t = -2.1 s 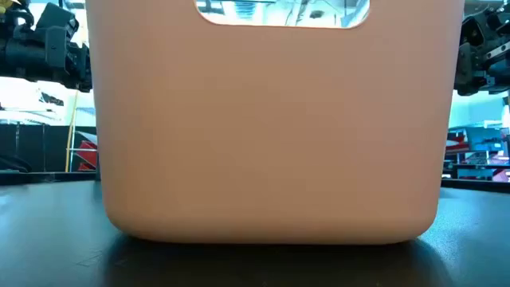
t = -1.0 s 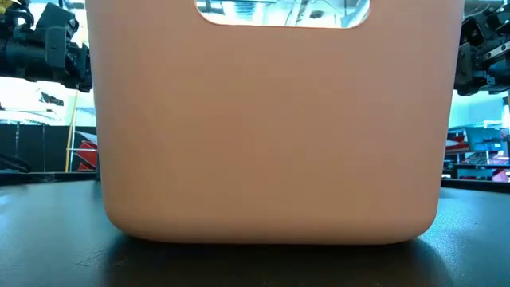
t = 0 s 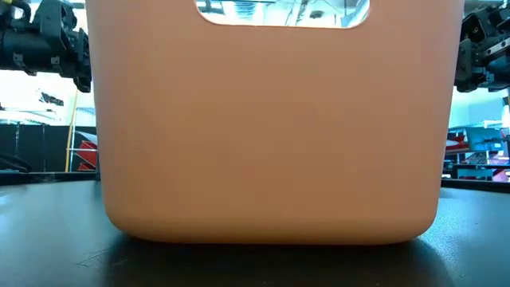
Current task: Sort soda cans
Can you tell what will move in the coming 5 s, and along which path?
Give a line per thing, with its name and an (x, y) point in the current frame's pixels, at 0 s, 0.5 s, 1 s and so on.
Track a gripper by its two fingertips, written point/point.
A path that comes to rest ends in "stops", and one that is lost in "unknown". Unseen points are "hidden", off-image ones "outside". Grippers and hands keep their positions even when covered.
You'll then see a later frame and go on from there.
left gripper: (139, 80)/(163, 76) (127, 60)/(163, 56) (116, 52)/(159, 48) (111, 73)/(155, 70) (106, 93)/(151, 92) (101, 110)/(147, 110) (98, 112)/(144, 112) (94, 113)/(142, 113) (90, 117)/(138, 117) (89, 130)/(129, 130) (92, 124)/(127, 124)
right gripper: (381, 84)/(402, 88) (371, 68)/(390, 80) (359, 48)/(379, 68) (354, 32)/(371, 59) (349, 15)/(364, 51) (345, 3)/(359, 45) (344, 9)/(359, 49) (343, 14)/(359, 53) stops

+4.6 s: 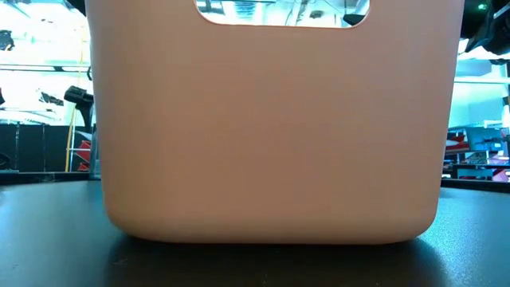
left gripper: (88, 133)/(127, 133) (92, 121)/(127, 121) (96, 109)/(126, 109) (105, 96)/(131, 96) (134, 81)/(160, 81) (167, 88)/(194, 88) (171, 94)/(198, 94) (164, 93)/(201, 93) (137, 76)/(181, 76) (96, 53)/(137, 53) (36, 37)/(66, 41)
right gripper: (343, 18)/(359, 56) (343, 17)/(359, 56) (343, 17)/(359, 56) (343, 18)/(359, 56) (343, 20)/(359, 56) (343, 3)/(359, 44) (342, 5)/(359, 45) (342, 6)/(359, 45) (343, 4)/(352, 38) (343, 2)/(343, 27) (343, 1)/(342, 27)

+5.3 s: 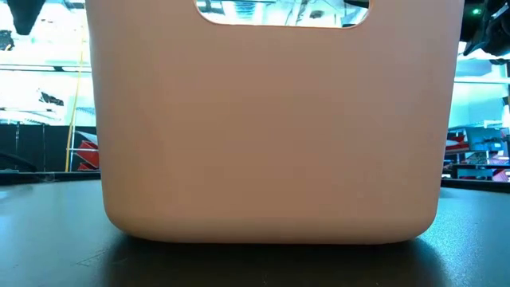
slim blue soda can: hidden hidden hidden hidden hidden hidden (0, 151) (84, 61) hidden hidden hidden
left gripper: (0, 28)/(24, 34) (0, 24)/(8, 28) (0, 68)/(2, 69) outside outside outside outside (86, 29)/(108, 24) (151, 44)/(179, 40) (203, 85)/(229, 85) (217, 107)/(242, 107)
right gripper: (343, 1)/(342, 26) (343, 1)/(342, 26) (343, 2)/(342, 26) (343, 2)/(342, 26) (343, 2)/(342, 26) (343, 2)/(342, 26) (343, 2)/(342, 26) (343, 2)/(342, 26) (343, 2)/(342, 26) (341, 7)/(344, 36) (340, 18)/(349, 47)

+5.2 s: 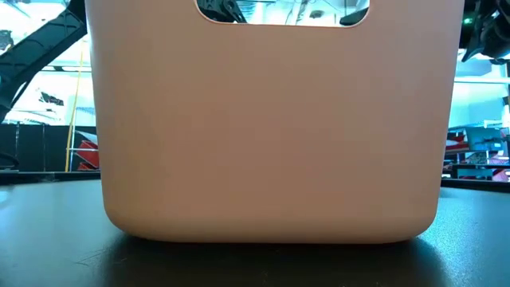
left gripper: (223, 116)/(247, 116) (222, 120)/(245, 120) (215, 127)/(238, 127) (208, 133)/(238, 133) (208, 129)/(248, 129) (223, 108)/(263, 108) (224, 85)/(264, 85) (185, 70)/(225, 70) (149, 59)/(189, 59) (136, 58)/(176, 56) (134, 69)/(172, 63)
right gripper: (339, 22)/(351, 52) (339, 21)/(351, 52) (339, 20)/(351, 52) (339, 19)/(351, 51) (339, 19)/(351, 51) (339, 18)/(350, 50) (333, 11)/(340, 40) (328, 6)/(337, 35) (351, 35)/(375, 58) (375, 65)/(412, 78) (391, 88)/(435, 95)

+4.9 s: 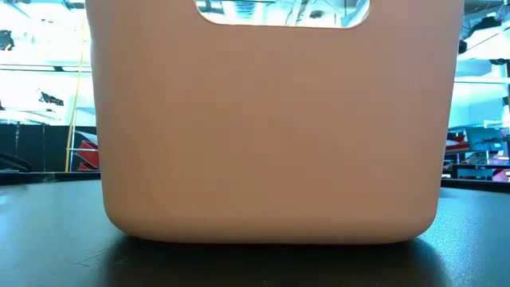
left gripper: (131, 60)/(171, 56) (143, 104)/(175, 92) (147, 116)/(179, 104) (147, 116)/(179, 104) (147, 116)/(179, 104) (145, 117)/(177, 105) (142, 119)/(173, 107) (141, 119)/(173, 107) (144, 117)/(176, 105) (147, 116)/(179, 104) (147, 110)/(179, 98)
right gripper: (390, 84)/(434, 92) (394, 104)/(438, 110) (393, 114)/(437, 120) (394, 117)/(438, 123) (394, 120)/(437, 125) (397, 126)/(437, 130) (400, 133)/(438, 137) (403, 137)/(437, 141) (405, 136)/(435, 140) (406, 136)/(432, 140) (380, 106)/(404, 113)

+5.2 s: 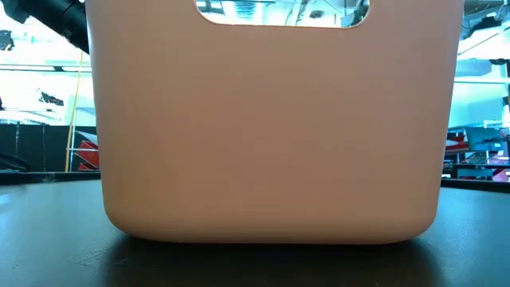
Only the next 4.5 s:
silver-topped soda can: hidden hidden (324, 33) (296, 45) hidden hidden hidden hidden hidden hidden
left gripper: (147, 108)/(179, 96) (155, 82)/(187, 70) (171, 40)/(191, 24) (241, 20)/(249, 6) (264, 24)/(274, 12) (281, 28)/(294, 16) (263, 37)/(279, 25) (232, 57)/(252, 46) (175, 104)/(199, 96) (165, 124)/(189, 116)
right gripper: (367, 92)/(390, 100) (336, 47)/(358, 58) (313, 10)/(336, 22) (284, 18)/(307, 29) (273, 15)/(295, 28) (264, 13)/(285, 28) outside outside (291, 0)/(303, 19) (290, 9)/(307, 25)

